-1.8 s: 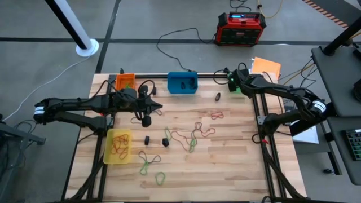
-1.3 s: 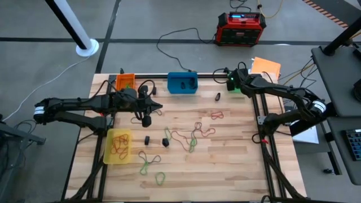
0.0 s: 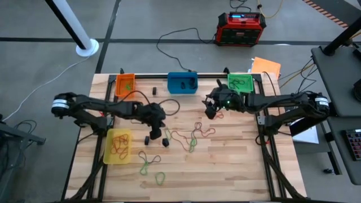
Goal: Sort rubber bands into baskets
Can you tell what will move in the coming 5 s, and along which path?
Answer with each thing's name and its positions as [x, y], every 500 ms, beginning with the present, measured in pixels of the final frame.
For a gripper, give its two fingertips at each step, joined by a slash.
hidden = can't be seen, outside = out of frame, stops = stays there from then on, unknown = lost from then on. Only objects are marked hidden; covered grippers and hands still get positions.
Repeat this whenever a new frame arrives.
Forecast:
robot's left gripper: [165, 127]/[165, 127] [165, 128]/[165, 129] [166, 126]/[167, 129] [166, 127]/[166, 130] [165, 126]/[165, 126] [150, 101]/[150, 101] [126, 83]/[126, 83] [122, 83]/[122, 83] [119, 82]/[121, 83] [120, 82]/[125, 85] [144, 99]/[147, 104]
robot's right gripper: [203, 101]/[206, 96] [207, 111]/[210, 107] [206, 111]/[209, 106] [205, 111]/[208, 106] [205, 111]/[208, 106] [205, 111]/[208, 105] stops

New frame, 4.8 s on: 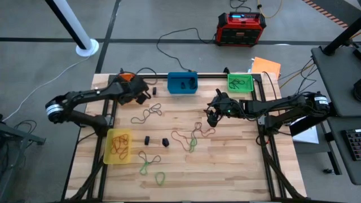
black rubber band: [141, 117] [141, 117] [141, 117] [141, 117] [141, 116] [149, 110] [162, 107] [169, 107] [171, 107] stops
robot's left gripper: [131, 85]/[135, 89] [149, 110]/[150, 116] [145, 115]/[147, 120] [143, 117]/[145, 122] [144, 119]/[144, 119] [151, 115]/[151, 115] [163, 109]/[163, 109] [169, 109]/[169, 109] [171, 108]/[171, 108] stops
robot's right gripper: [204, 110]/[207, 105] [202, 110]/[205, 104] [202, 110]/[205, 104] [203, 110]/[205, 104] [203, 110]/[206, 105] [202, 109]/[204, 104] [190, 111]/[192, 104] [179, 112]/[181, 103] [173, 115]/[175, 104] [168, 112]/[170, 103] [169, 108]/[169, 108]

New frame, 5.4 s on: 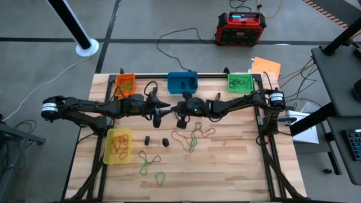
black rubber band: [173, 108] hidden hidden [236, 82] hidden hidden hidden hidden hidden hidden hidden
robot's left gripper: [170, 106]/[172, 110] [161, 103]/[163, 109] [162, 104]/[164, 110] [163, 104]/[165, 110] [163, 105]/[166, 110] [160, 108]/[162, 114] [154, 107]/[158, 112] [151, 92]/[155, 95] [151, 90]/[155, 92] [152, 90]/[157, 94] [153, 92]/[156, 94]
robot's right gripper: [171, 108]/[171, 108] [196, 92]/[196, 92] [233, 76]/[233, 76] [240, 79]/[240, 79] [236, 80]/[241, 77] [219, 86]/[223, 83] [206, 92]/[209, 87] [204, 94]/[207, 90] stops

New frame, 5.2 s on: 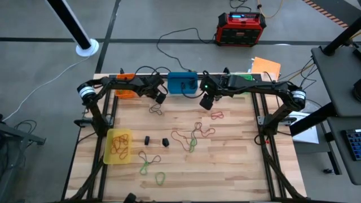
long red rubber band: [205, 130] [205, 130] [205, 130] [205, 130] [205, 130] [205, 130] [205, 130] [205, 130] [205, 130] [201, 127] [190, 119]
robot's left gripper: [154, 93]/[154, 94] [159, 95]/[159, 95] [177, 86]/[177, 86] [178, 82]/[179, 83] [177, 80]/[180, 83] [172, 91]/[173, 95] [163, 106]/[164, 111] [163, 108]/[164, 113] [164, 106]/[165, 111] [168, 107]/[169, 112] [169, 111]/[169, 116]
robot's right gripper: [205, 96]/[208, 91] [207, 99]/[210, 94] [208, 100]/[211, 95] [209, 100]/[212, 95] [209, 101]/[211, 96] [209, 117]/[211, 112] [200, 129]/[201, 124] [200, 133]/[202, 128] [200, 131]/[201, 130] [198, 127]/[198, 127] [190, 117]/[190, 117]

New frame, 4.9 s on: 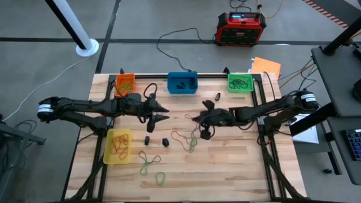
long red rubber band: [193, 120] [179, 116] [172, 115] [167, 114] [167, 114] [166, 114] [144, 119] [127, 132] [120, 144] stops
robot's left gripper: [169, 112]/[169, 117] [170, 110]/[170, 115] [170, 111]/[170, 116] [174, 114]/[173, 121] [173, 117]/[173, 118] [171, 117]/[171, 117] [151, 123]/[151, 123] [121, 139]/[121, 139] [119, 141]/[119, 141] [120, 138]/[121, 140] [147, 125]/[147, 128]
robot's right gripper: [193, 119]/[193, 119] [180, 116]/[180, 116] [171, 114]/[171, 114] [168, 114]/[168, 114] [168, 114]/[168, 114] [169, 112]/[169, 109] [172, 111]/[173, 105] [173, 110]/[174, 104] [174, 110]/[175, 105] [175, 111]/[176, 106] [191, 114]/[192, 109]

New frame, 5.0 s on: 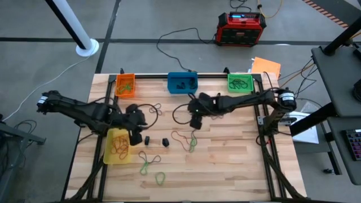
coiled red rubber band: [217, 116] hidden hidden hidden hidden [190, 116] [178, 116] [176, 115] [176, 115] [165, 119] hidden
robot's left gripper: [147, 125]/[147, 128] [150, 122]/[150, 125] [156, 117]/[155, 120] [160, 119]/[159, 121] [163, 117]/[163, 119] [168, 114]/[168, 121] [176, 112]/[175, 122] [178, 116]/[178, 116] [178, 116]/[178, 116] [167, 119]/[167, 119] [148, 135]/[148, 135]
robot's right gripper: [191, 114]/[192, 109] [214, 116]/[216, 111] [217, 116]/[220, 111] [216, 120]/[217, 116] [215, 117]/[215, 117] [188, 116]/[188, 116] [178, 115]/[178, 115] [176, 115]/[176, 115] [176, 117]/[176, 114] [180, 119]/[180, 112] [180, 119]/[180, 112]

